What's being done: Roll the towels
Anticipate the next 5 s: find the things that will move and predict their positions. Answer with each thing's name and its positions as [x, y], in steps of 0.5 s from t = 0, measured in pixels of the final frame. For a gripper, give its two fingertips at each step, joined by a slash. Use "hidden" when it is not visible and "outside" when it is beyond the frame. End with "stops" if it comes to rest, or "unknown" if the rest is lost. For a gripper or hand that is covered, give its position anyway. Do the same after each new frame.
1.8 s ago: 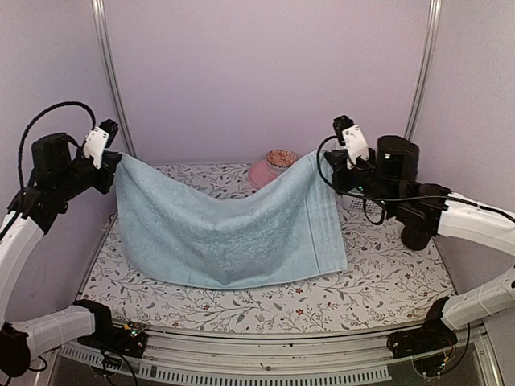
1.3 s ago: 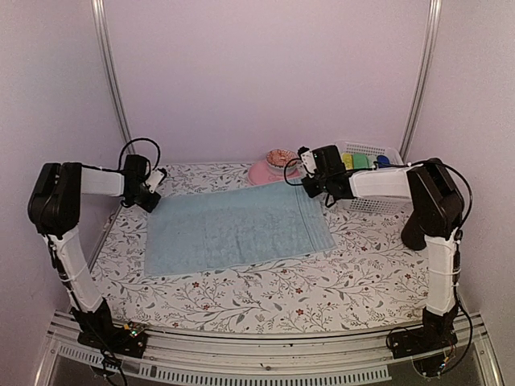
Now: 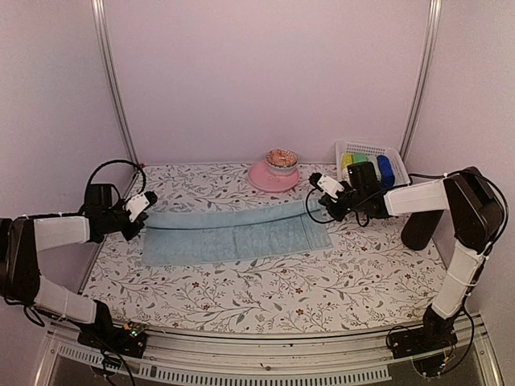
robot's left gripper: [146, 216]/[146, 216] [147, 235]/[147, 235] [149, 244]/[149, 244] [150, 249]/[150, 249] [148, 252]/[148, 252] [144, 248]/[144, 248] [144, 249]/[144, 249] [143, 249]/[143, 249] [143, 251]/[143, 251] [139, 243]/[144, 267] [129, 212]/[143, 234]
robot's right gripper: [320, 201]/[321, 200] [325, 211]/[325, 210] [323, 224]/[324, 223] [324, 235]/[324, 234] [325, 238]/[326, 237] [328, 235]/[328, 235] [328, 235]/[328, 235] [329, 231]/[329, 230] [329, 242]/[330, 241] [325, 258]/[337, 236] [322, 224]/[347, 208]

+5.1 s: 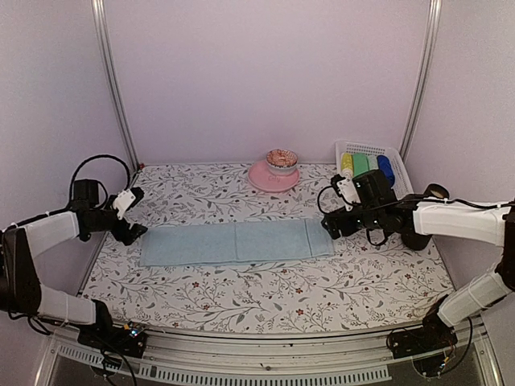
light blue towel: [237, 243] [237, 243] [237, 243] [253, 238] [274, 231] [253, 237] [242, 239] [236, 241] stops
robot's left gripper: [130, 209]/[146, 230] [138, 223]/[157, 242] [132, 219]/[153, 239] [130, 216]/[152, 235] [126, 215]/[148, 234] [123, 215]/[146, 232] [123, 215]/[145, 232] [123, 215]/[146, 232] [124, 216]/[147, 233] [149, 207]/[167, 226] [184, 221]/[194, 234]
robot's right gripper: [322, 224]/[347, 212] [325, 236]/[345, 236] [323, 238]/[332, 239] [324, 238]/[325, 239] [351, 198]/[352, 198] [278, 197]/[278, 197] [235, 202]/[236, 202] [224, 218]/[225, 218] [208, 227]/[216, 225] [247, 213]/[256, 211] [262, 222]/[268, 221]

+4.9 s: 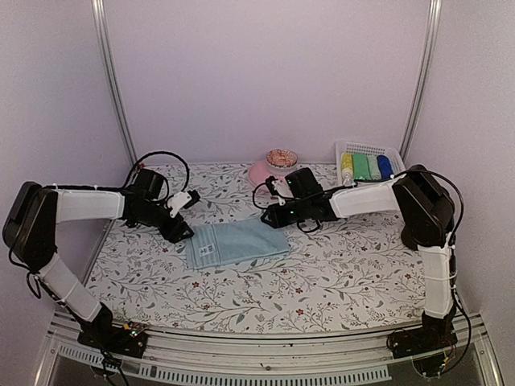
light blue towel: [237, 241] [237, 241] [233, 240] [233, 240] [233, 240] [232, 240] [231, 240] [230, 240] [227, 240] [224, 240] [217, 242]
robot's left gripper: [182, 221]/[192, 234] [182, 222]/[193, 233] [175, 220]/[187, 233] [174, 200]/[191, 221] [183, 229]/[196, 254] [180, 233]/[191, 256] [172, 234]/[182, 257] [185, 215]/[197, 238] [181, 231]/[191, 253] [173, 229]/[184, 251] [163, 223]/[175, 247]
robot's right gripper: [262, 220]/[268, 218] [264, 223]/[270, 221] [264, 227]/[271, 225] [263, 228]/[270, 226] [263, 228]/[270, 226] [263, 229]/[270, 226] [261, 230]/[268, 227] [259, 233]/[266, 229] [261, 232]/[268, 228] [257, 235]/[267, 230] [258, 250]/[267, 241]

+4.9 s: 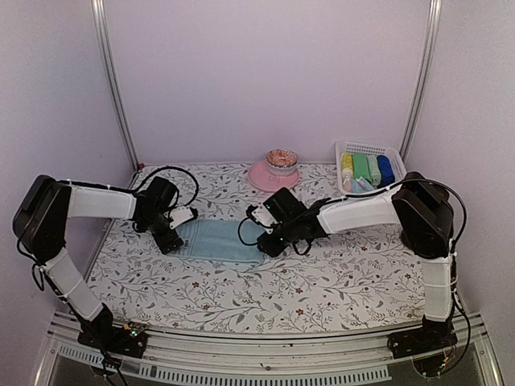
light blue towel: [217, 240] [213, 249] [209, 258] [209, 260] [209, 260] [210, 258] [221, 248] [236, 236] [237, 236] [237, 236] [250, 237]
robot's left gripper: [164, 223]/[176, 247] [158, 222]/[171, 246] [151, 205]/[165, 228] [130, 209]/[149, 229] [132, 218]/[152, 238] [133, 215]/[153, 235] [149, 215]/[166, 240] [188, 233]/[192, 267] [200, 239]/[201, 272] [195, 232]/[199, 266] [200, 240]/[202, 274]
robot's right gripper: [258, 249]/[268, 240] [249, 264]/[256, 253] [219, 294]/[230, 271] [213, 226]/[236, 203] [203, 226]/[224, 205] [207, 230]/[228, 210] [228, 223]/[252, 207] [264, 201]/[290, 188] [266, 190]/[289, 167] [245, 226]/[264, 204] [261, 230]/[283, 210]

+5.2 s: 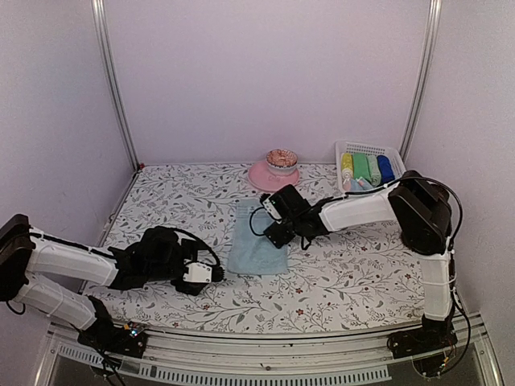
robot's left gripper: [210, 249]/[208, 282] [228, 259]/[223, 280] [235, 262]/[232, 275] [235, 268]/[235, 271] [235, 272]/[235, 272] [231, 267]/[231, 267] [228, 272]/[228, 272] [227, 270]/[227, 270] [223, 265]/[222, 271] [222, 265]/[221, 273] [223, 266]/[223, 266]
robot's right gripper: [272, 234]/[293, 213] [283, 235]/[309, 211] [287, 243]/[312, 218] [298, 215]/[330, 195] [276, 245]/[299, 213] [271, 286]/[280, 252] [273, 282]/[278, 259] [274, 277]/[276, 268] [272, 278]/[272, 277] [274, 279]/[275, 278] [277, 274]/[277, 273]

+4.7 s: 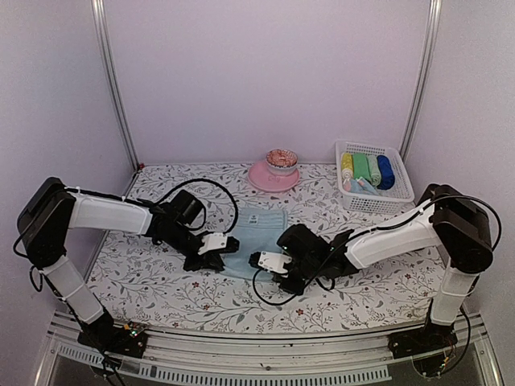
robot's left gripper: [223, 267]/[222, 269] [223, 263]/[223, 263] [222, 260]/[222, 260] [223, 258]/[223, 258] [223, 257]/[223, 257] [223, 254]/[223, 257] [214, 230]/[218, 254] [220, 250]/[219, 269] [227, 256]/[226, 269] [227, 258]/[226, 262] [230, 263]/[230, 263]
robot's right gripper: [275, 278]/[276, 278] [277, 270]/[278, 268] [277, 271]/[281, 263] [273, 256]/[279, 243] [259, 268]/[260, 265] [262, 265]/[262, 264] [262, 264]/[262, 264] [261, 263]/[262, 262] [261, 263]/[262, 262] [261, 263]/[261, 263] [263, 266]/[267, 260]

